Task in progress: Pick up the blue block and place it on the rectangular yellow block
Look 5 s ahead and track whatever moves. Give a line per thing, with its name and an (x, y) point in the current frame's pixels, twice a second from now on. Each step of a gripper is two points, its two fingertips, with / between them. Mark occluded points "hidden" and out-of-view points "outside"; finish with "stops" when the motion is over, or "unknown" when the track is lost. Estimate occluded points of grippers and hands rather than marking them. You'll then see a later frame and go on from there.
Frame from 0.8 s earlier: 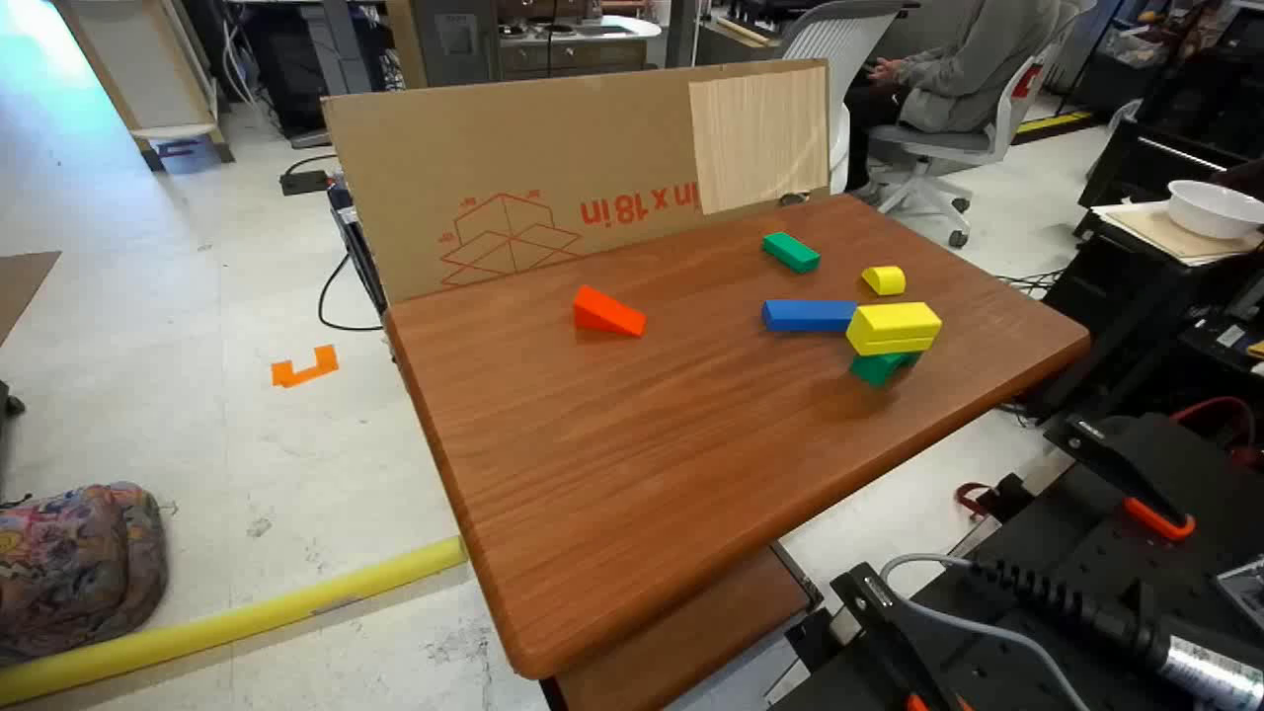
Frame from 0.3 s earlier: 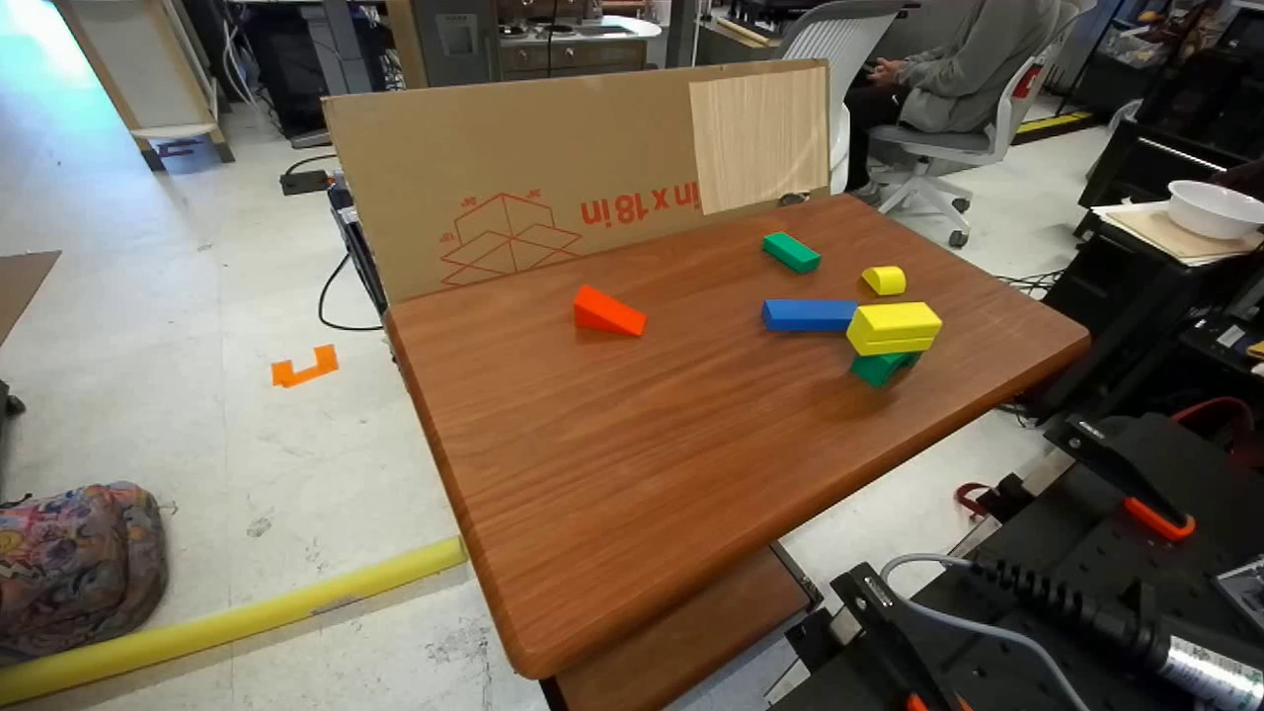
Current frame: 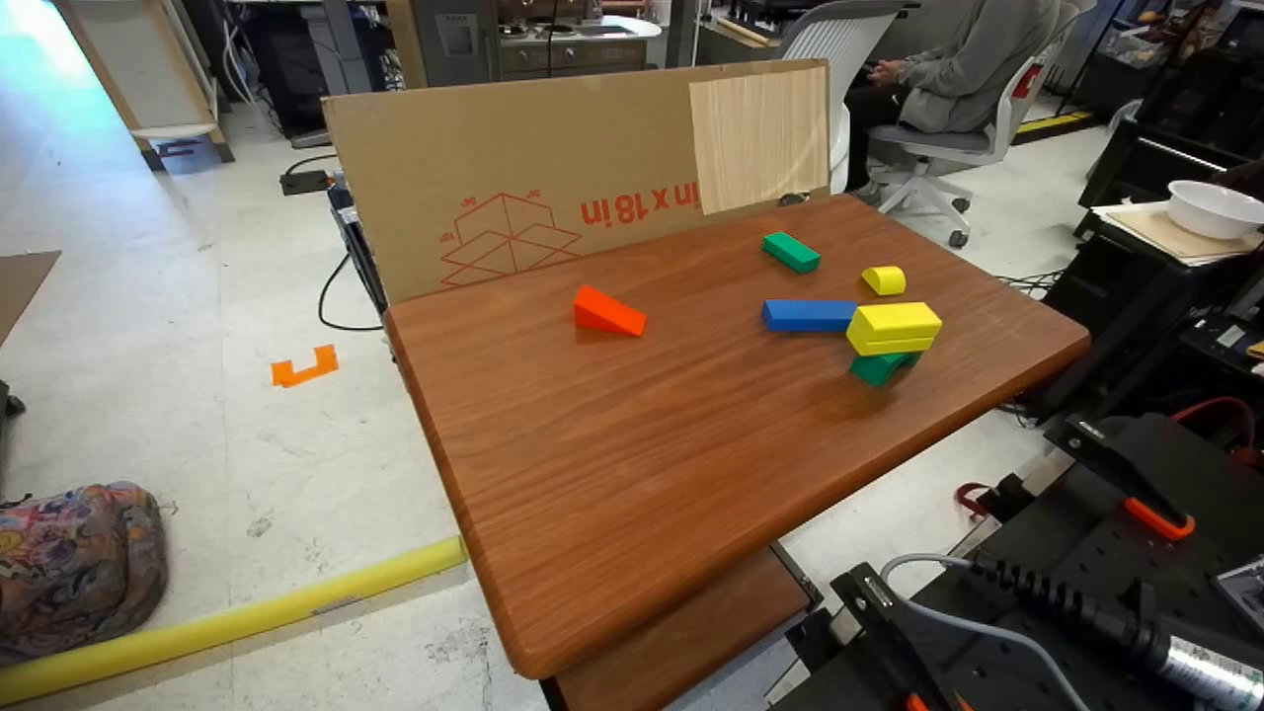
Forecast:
blue rectangular block: (810, 316) (810, 316) (810, 316) (810, 316) (810, 316) (810, 316) (807, 303) (834, 283) (898, 266) (963, 250) (955, 268)
gripper: outside outside (1131, 75)/(1096, 115) (944, 226)/(933, 278) (840, 230)/(843, 281) (805, 276)/(819, 324) (797, 290)/(811, 320) (794, 285)/(802, 302) (845, 246)/(849, 264) (946, 232)/(954, 256) (954, 265)/(966, 293)

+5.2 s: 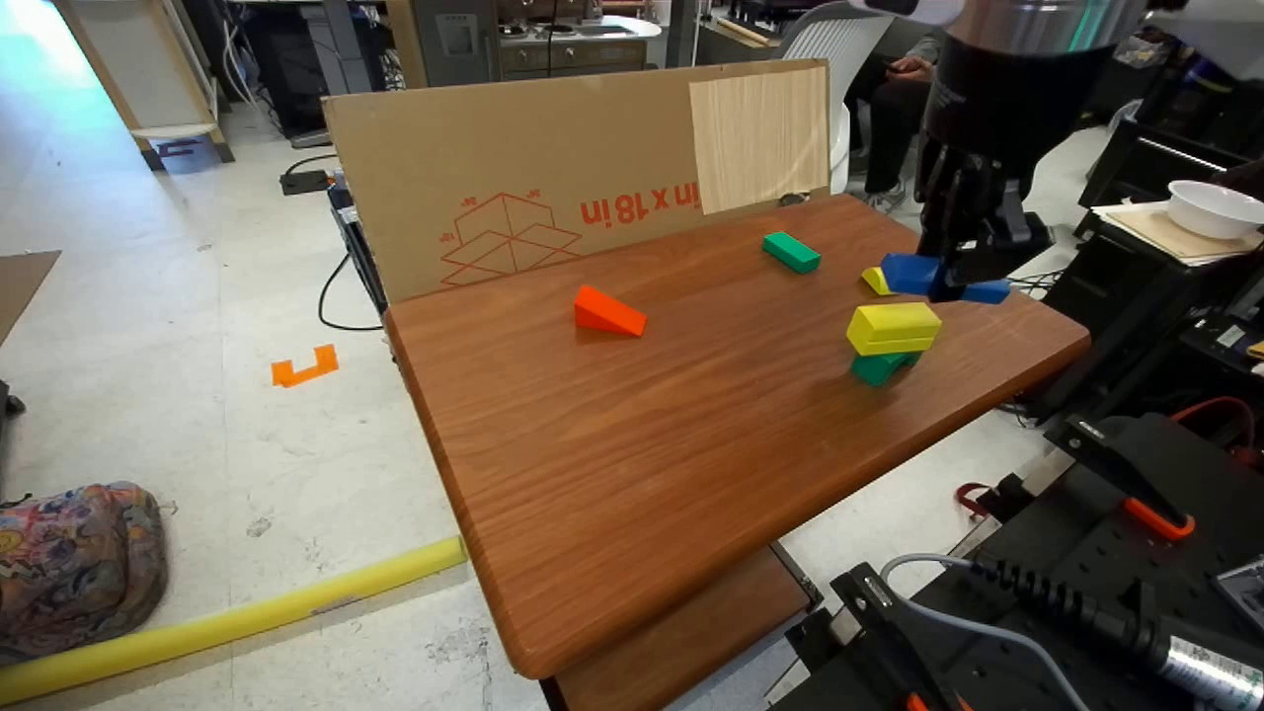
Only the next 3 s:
blue rectangular block: (944, 278) (917, 288) (918, 314) stops
gripper: (930, 267)/(943, 296) (900, 278)/(916, 308) (902, 303)/(920, 333) (900, 301)/(921, 334) (889, 274)/(940, 349) (927, 238)/(962, 314) (1015, 144)/(1006, 203)

